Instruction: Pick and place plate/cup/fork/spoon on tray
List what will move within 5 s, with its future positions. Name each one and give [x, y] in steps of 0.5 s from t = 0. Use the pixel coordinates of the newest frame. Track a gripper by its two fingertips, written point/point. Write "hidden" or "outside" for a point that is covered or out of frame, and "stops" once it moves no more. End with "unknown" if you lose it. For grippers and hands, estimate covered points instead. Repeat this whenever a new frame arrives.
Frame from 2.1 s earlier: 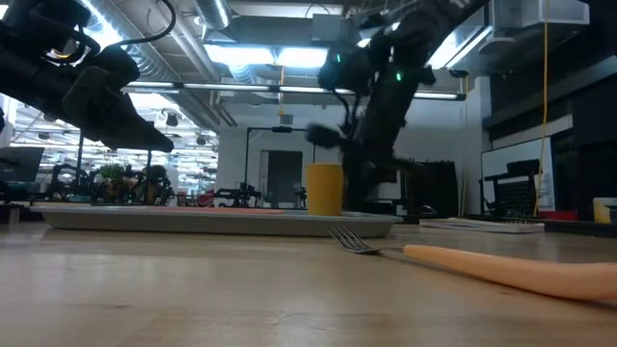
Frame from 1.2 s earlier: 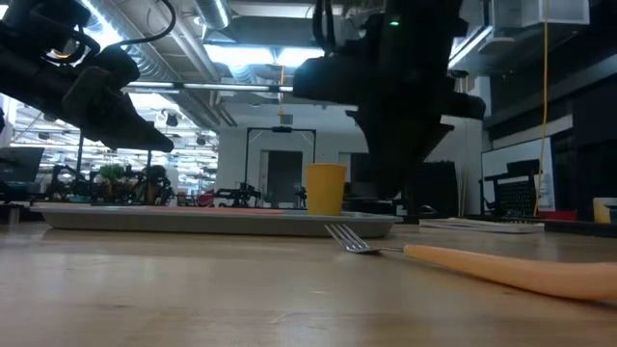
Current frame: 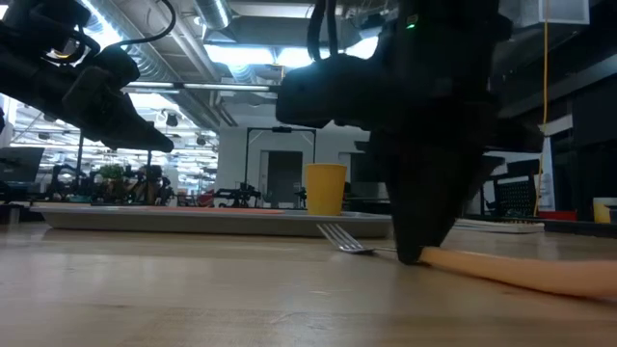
fork with orange handle: [488, 266] [385, 225] [325, 192] [323, 214] hidden hidden hidden hidden hidden hidden hidden
robot's right gripper: [402, 263]/[411, 262] [316, 199]/[323, 200] [310, 189]/[314, 189] [308, 212]/[313, 212] [305, 222]/[311, 223] [308, 222]/[316, 224] [305, 220]/[315, 221] [306, 194]/[315, 195] [355, 177]/[362, 175] [446, 189]/[452, 192] [449, 177]/[448, 180]

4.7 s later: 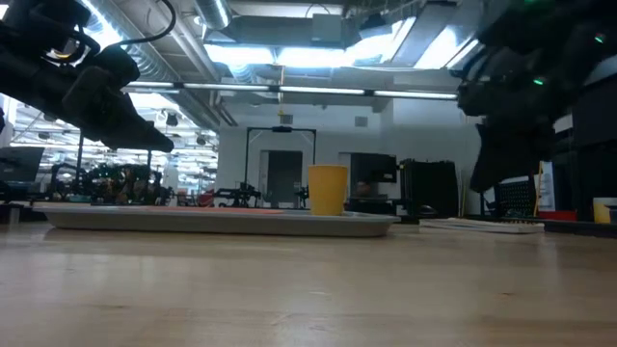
robot's left gripper: [170, 147]/[170, 145] [170, 147]/[170, 145] [170, 147]/[170, 145] [170, 147]/[170, 145] [170, 147]/[170, 145] [170, 147]/[170, 145] [170, 147]/[170, 145] [170, 147]/[170, 145] [167, 152]/[167, 150] [170, 133]/[169, 130] [159, 78]/[156, 76]
robot's right gripper: [461, 192]/[466, 195] [458, 174]/[455, 178] [483, 125]/[473, 128] [499, 92]/[486, 97] [514, 61]/[501, 68] [528, 69]/[514, 75] stops

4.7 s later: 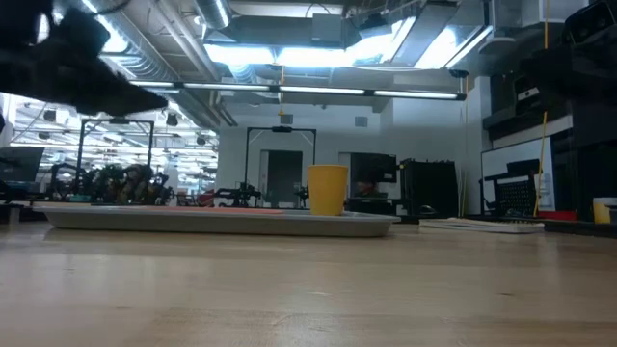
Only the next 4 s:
robot's left gripper: [167, 111]/[165, 109] [159, 78]/[156, 76] [160, 66]/[157, 63] stops

